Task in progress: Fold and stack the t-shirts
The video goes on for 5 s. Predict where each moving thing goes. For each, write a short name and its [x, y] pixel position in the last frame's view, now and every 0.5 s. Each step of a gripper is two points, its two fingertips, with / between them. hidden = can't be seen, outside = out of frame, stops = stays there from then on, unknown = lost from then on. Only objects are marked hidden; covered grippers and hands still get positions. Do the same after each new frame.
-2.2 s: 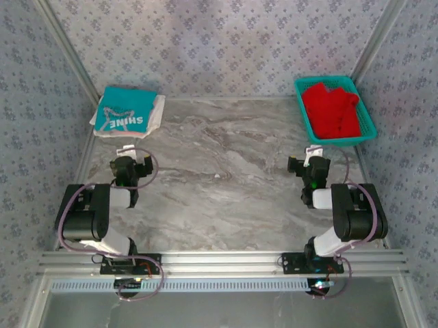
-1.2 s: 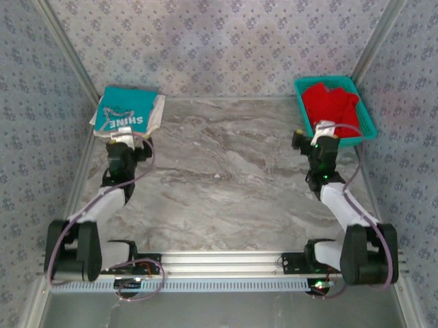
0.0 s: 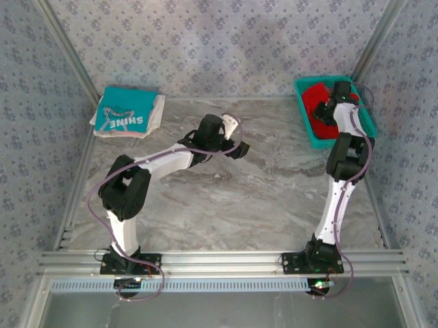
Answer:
red t-shirt: [331, 111] [329, 111] [328, 115] [324, 120] [323, 121] [317, 123] [311, 102] [288, 96] [246, 134] [232, 158] [232, 158]
robot's left gripper: [229, 132]/[247, 144] [210, 126]/[229, 135] [193, 114]/[215, 124] [196, 120]/[216, 131] [212, 139]/[230, 149] [216, 136]/[234, 147] [210, 132]/[229, 143] [197, 124]/[218, 137] [183, 132]/[205, 143] [194, 160]/[212, 169] [185, 182]/[200, 185]
robot's right gripper: [315, 116]/[321, 119] [322, 96]/[322, 96] [329, 45]/[330, 46] [323, 64]/[335, 66] [320, 111]/[332, 120] [313, 116]/[315, 117] [325, 84]/[326, 84] [304, 45]/[305, 45] [252, 98]/[258, 99] [257, 126]/[267, 129] [264, 164]/[276, 167]

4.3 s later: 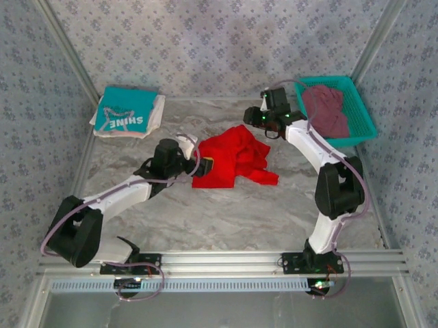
red t-shirt: [233, 158] [232, 158] [232, 158] [231, 158] [231, 158] [231, 158] [231, 157] [231, 157] [229, 158] [224, 159] [208, 169]
robot's left gripper: [192, 150]/[211, 159] [187, 179]/[205, 184] [188, 180]/[193, 181] [191, 166]/[192, 166] [195, 180]/[205, 181] [196, 180]/[197, 180] [187, 174]/[198, 175] [193, 184]/[202, 187] [194, 178]/[194, 178] [155, 143]/[155, 143] [96, 110]/[96, 110]
robot's right gripper: [247, 116]/[256, 119] [264, 159]/[276, 161] [264, 169]/[276, 172] [267, 171]/[268, 171] [267, 167]/[269, 168] [268, 167]/[270, 167] [271, 158]/[272, 158] [271, 158]/[273, 159] [273, 158]/[275, 158] [283, 147]/[284, 147] [312, 131]/[313, 131]

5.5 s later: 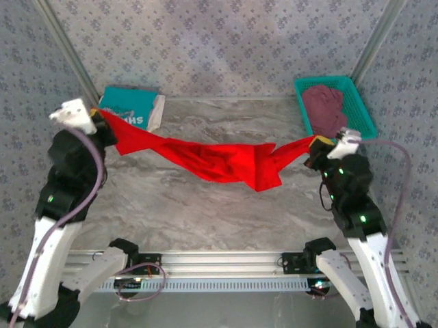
red t-shirt: [209, 156] [201, 179] [202, 180] [202, 180] [204, 178] [207, 175] [209, 169] [207, 166] [199, 159] [203, 163] [206, 168]
robot's left gripper: [94, 111]/[94, 111] [151, 125]/[151, 125] [146, 142]/[146, 142] [146, 143]/[146, 143] [145, 145]/[145, 145] [135, 139]/[135, 139] [117, 125]/[117, 125] [82, 106]/[82, 106] [83, 82]/[83, 82] [68, 32]/[68, 32] [160, 117]/[160, 117]
robot's right gripper: [316, 138]/[317, 138] [277, 151]/[287, 156] [230, 162]/[240, 165] [222, 167]/[230, 170] [223, 169]/[230, 170] [229, 158]/[229, 158] [254, 131]/[254, 131] [297, 135]/[298, 135] [296, 133]/[297, 133] [296, 113]/[297, 113] [275, 159]/[276, 159]

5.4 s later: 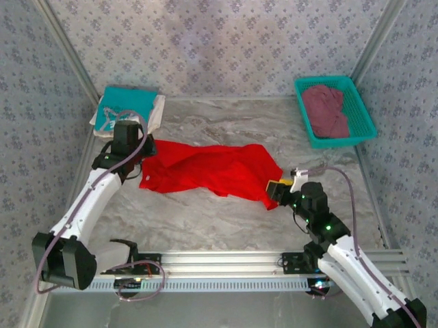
red t-shirt: [209, 171] [211, 171] [211, 172] [203, 166] [196, 161] [194, 158] [215, 162] [218, 166] [217, 169] stops
robot's left gripper: [150, 142]/[150, 142] [147, 142]/[147, 142] [144, 146]/[144, 146] [131, 142]/[131, 142] [82, 123]/[82, 123] [50, 50]/[50, 50] [140, 52]/[143, 52] [140, 70]/[161, 67] [164, 124]/[177, 121] [168, 108]/[178, 105] [168, 112]/[178, 110]
robot's right gripper: [269, 182]/[280, 182] [273, 154]/[286, 159] [270, 165]/[278, 169] [272, 146]/[273, 146] [297, 147]/[298, 147] [308, 119]/[309, 119] [287, 98]/[295, 99] [271, 89]/[285, 91] [261, 126]/[272, 127] [257, 153]/[267, 154] [259, 157]/[268, 157]

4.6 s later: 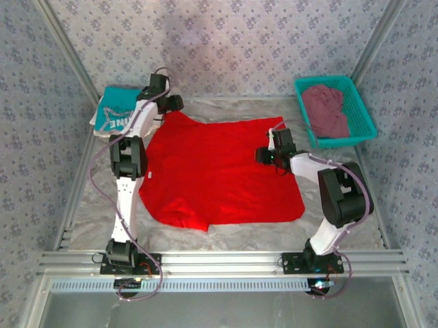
robot's left gripper: [168, 108]/[179, 105] [168, 114]/[178, 111] [173, 119]/[173, 119] [176, 113]/[176, 113] [169, 122]/[178, 119] [171, 118]/[171, 118] [166, 107]/[171, 105] [166, 120]/[173, 118] [169, 122]/[172, 120] [171, 121]/[171, 121] [174, 105]/[174, 105]

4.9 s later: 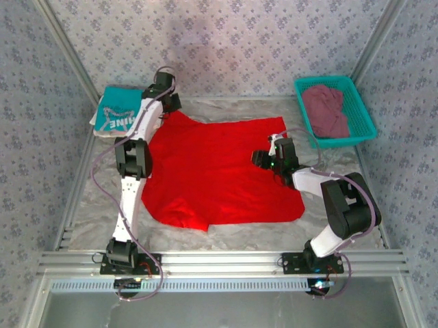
red t-shirt: [216, 171] [216, 171] [216, 171] [216, 171] [216, 171] [216, 170] [216, 169] [216, 168] [218, 163] [224, 153] [224, 153]
robot's left gripper: [172, 107]/[172, 107] [168, 118]/[176, 115] [169, 122]/[172, 120] [171, 116]/[172, 116] [175, 111]/[175, 111] [185, 97]/[191, 92] [148, 85]/[159, 77] [160, 141]/[165, 139] [170, 135]/[174, 134] [170, 127]/[177, 124] [161, 160]/[172, 158]
robot's right gripper: [254, 155]/[264, 156] [254, 155]/[264, 156] [254, 155]/[263, 156] [253, 155]/[263, 156] [254, 155]/[263, 156] [254, 155]/[263, 156] [259, 129]/[269, 131] [266, 136]/[266, 136] [264, 133]/[265, 133] [269, 123]/[272, 124] [254, 142]/[266, 142]

